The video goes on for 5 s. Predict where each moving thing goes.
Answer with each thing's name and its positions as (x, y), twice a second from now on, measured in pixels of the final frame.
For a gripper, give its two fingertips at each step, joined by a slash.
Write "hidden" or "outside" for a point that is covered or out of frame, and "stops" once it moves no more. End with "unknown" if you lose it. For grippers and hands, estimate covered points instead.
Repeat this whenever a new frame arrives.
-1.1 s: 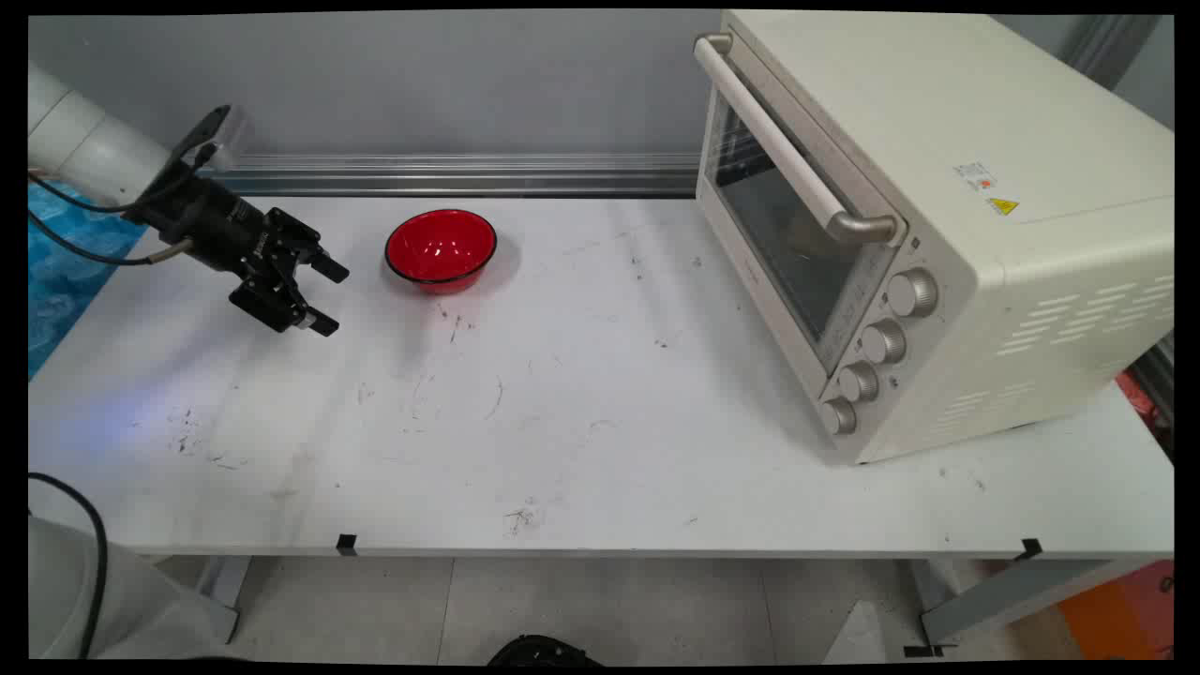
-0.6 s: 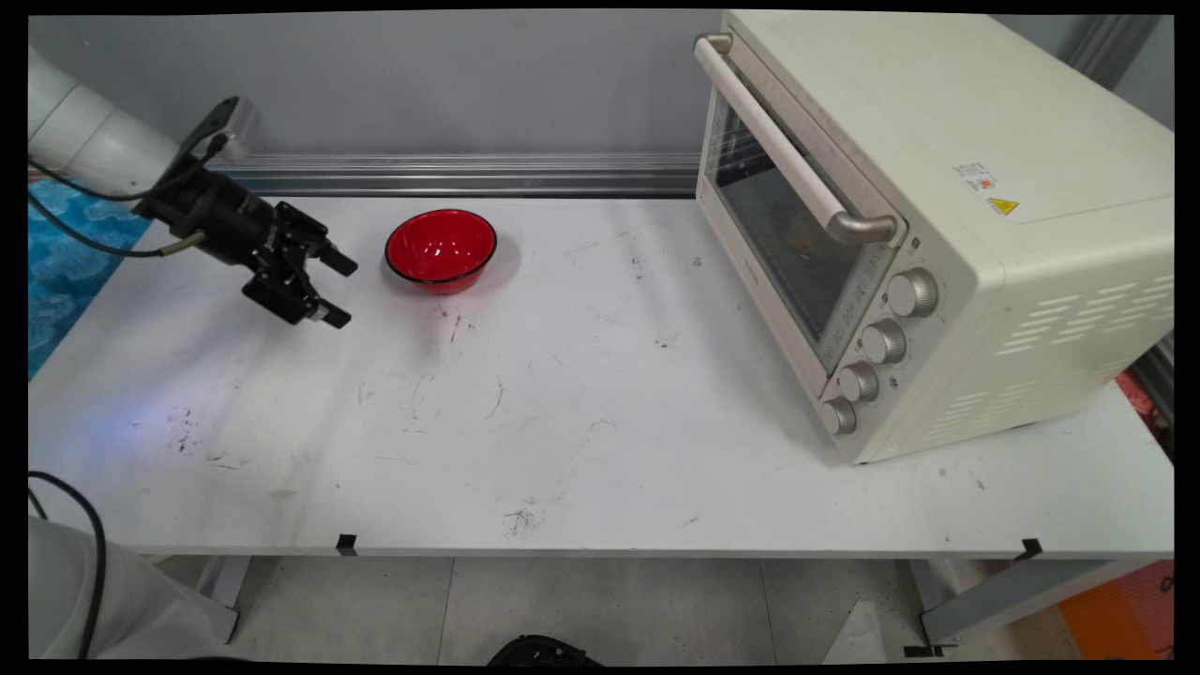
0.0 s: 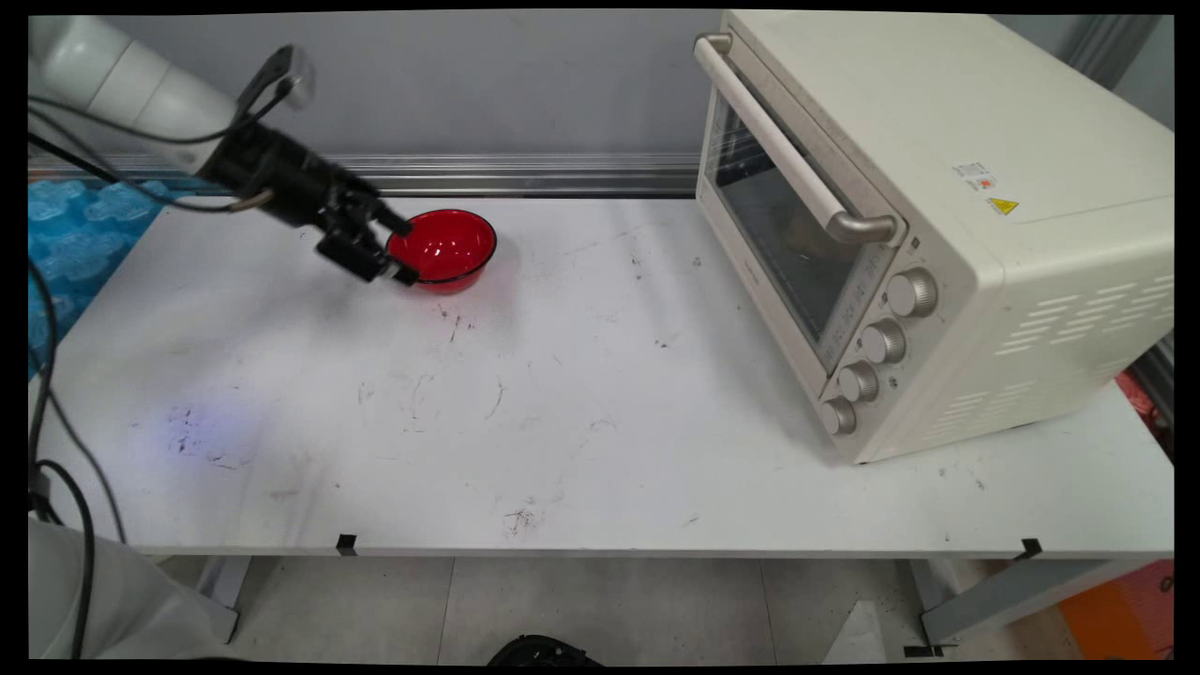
toaster oven door with handle: (789, 206) (789, 206) (789, 206) (789, 206) (789, 206) (789, 206) (789, 206) (789, 206) (789, 206) (776, 209) (763, 211)
robot gripper: (414, 279)/(409, 231) (497, 223)/(481, 176) (589, 170)/(566, 120) (681, 124)/(653, 73) (743, 106)/(722, 67) (773, 95)/(763, 77) (789, 95)/(780, 82) (788, 100)/(777, 87) (776, 107)/(767, 94) (755, 122)/(747, 109) (734, 137)/(726, 123)

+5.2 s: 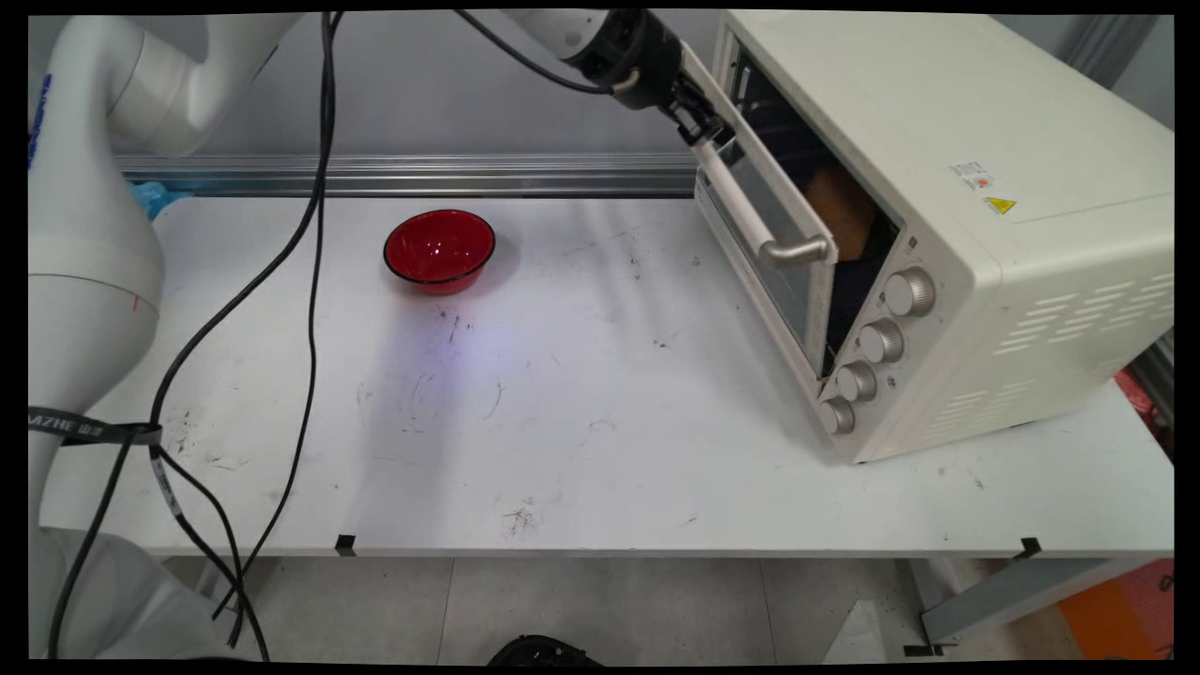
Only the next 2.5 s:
toaster oven door with handle: (757, 212) (735, 224) (714, 236) (697, 248) (684, 261) (675, 276)
robot gripper: (726, 142)/(718, 129) (697, 163)/(690, 149) (670, 184)/(663, 170) (647, 210)/(641, 197) (621, 240)/(616, 226) (601, 266)/(595, 251)

